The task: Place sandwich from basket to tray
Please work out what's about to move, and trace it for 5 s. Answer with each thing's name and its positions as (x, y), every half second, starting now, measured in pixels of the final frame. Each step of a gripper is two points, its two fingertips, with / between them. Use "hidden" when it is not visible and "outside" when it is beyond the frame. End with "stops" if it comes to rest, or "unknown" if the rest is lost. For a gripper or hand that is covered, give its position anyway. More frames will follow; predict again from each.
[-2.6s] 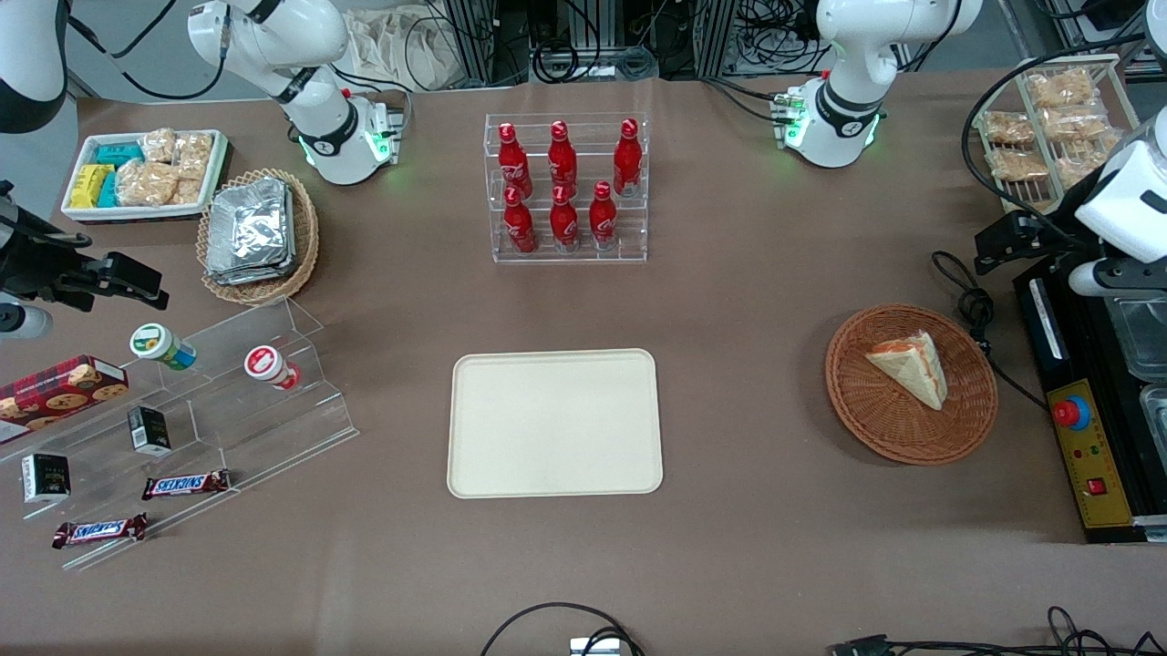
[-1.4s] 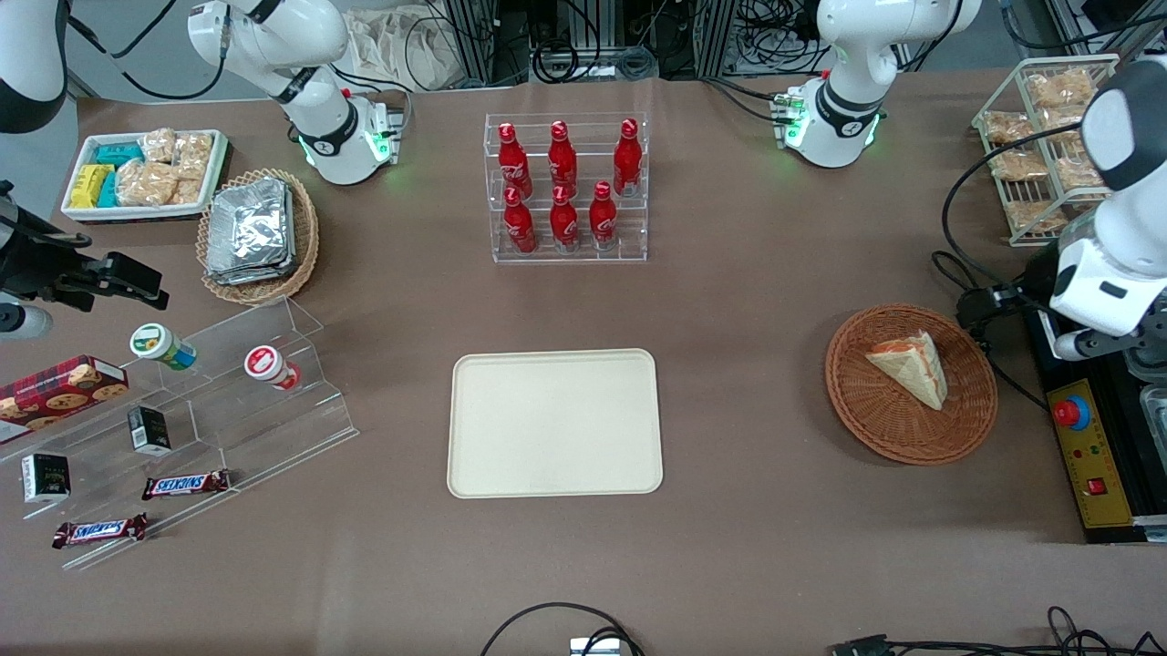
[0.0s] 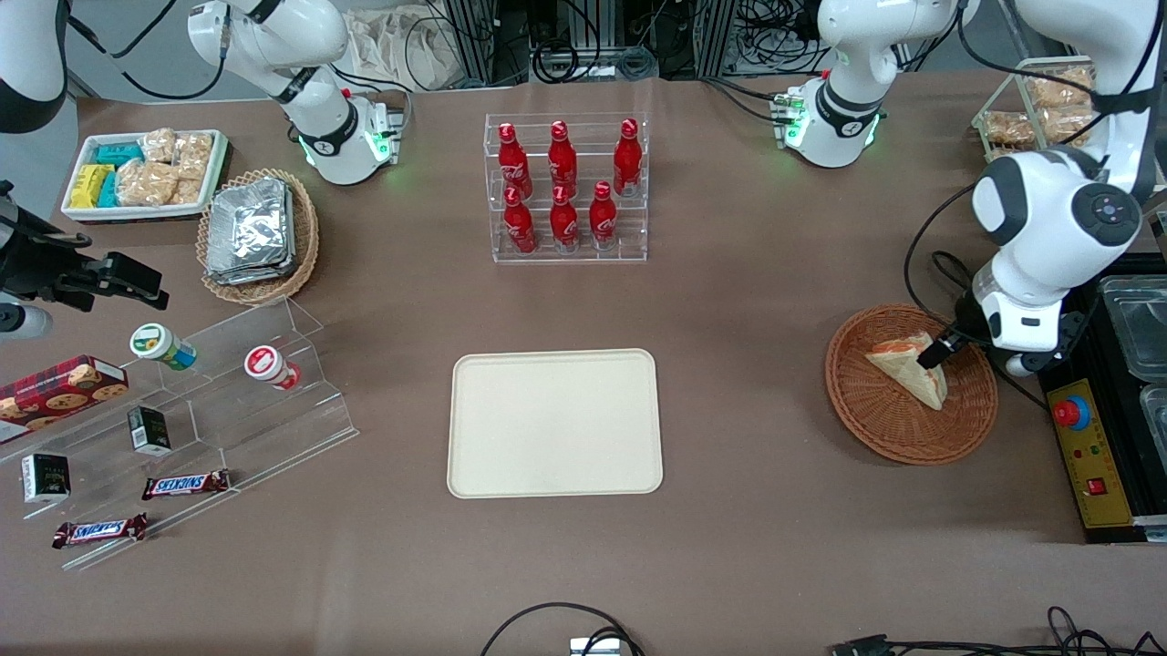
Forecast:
triangular sandwich: (912, 368) (912, 368) (912, 368) (912, 373) (906, 377) (901, 380) (870, 383) (825, 383) (733, 405) (666, 417) (637, 419)
gripper: (923, 365)/(957, 334) (903, 375)/(933, 345) (897, 375)/(924, 346) (901, 369)/(913, 358) (911, 359)/(920, 356) (907, 357)/(917, 358) (878, 363)/(889, 365) (825, 358)/(836, 361) (723, 373)/(735, 374) (661, 392)/(672, 392) (627, 399)/(637, 399)

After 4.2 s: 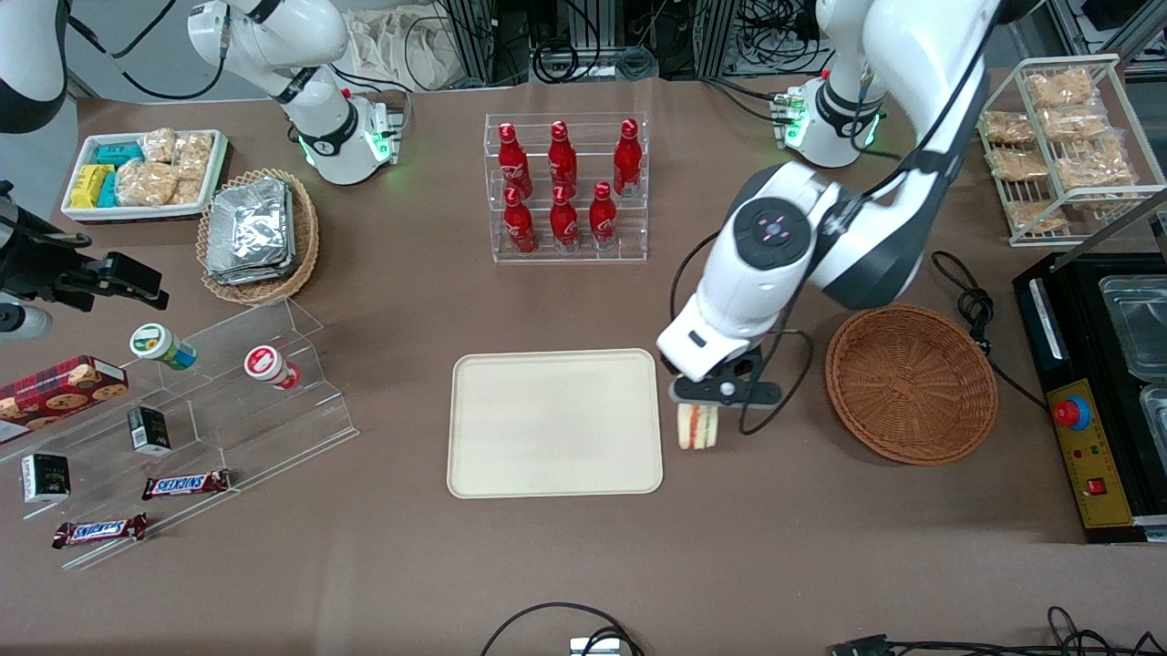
triangular sandwich: (697, 415) (650, 418) (634, 419) (627, 419) stops
gripper: (694, 380)/(705, 380) (645, 394)/(655, 395) (621, 402)/(630, 403) (616, 405)/(625, 406) (610, 404)/(630, 406) (595, 406)/(642, 409) (621, 431)/(676, 424) (707, 449)/(769, 430) (754, 443)/(818, 424) (811, 435)/(876, 417) (881, 386)/(951, 380)

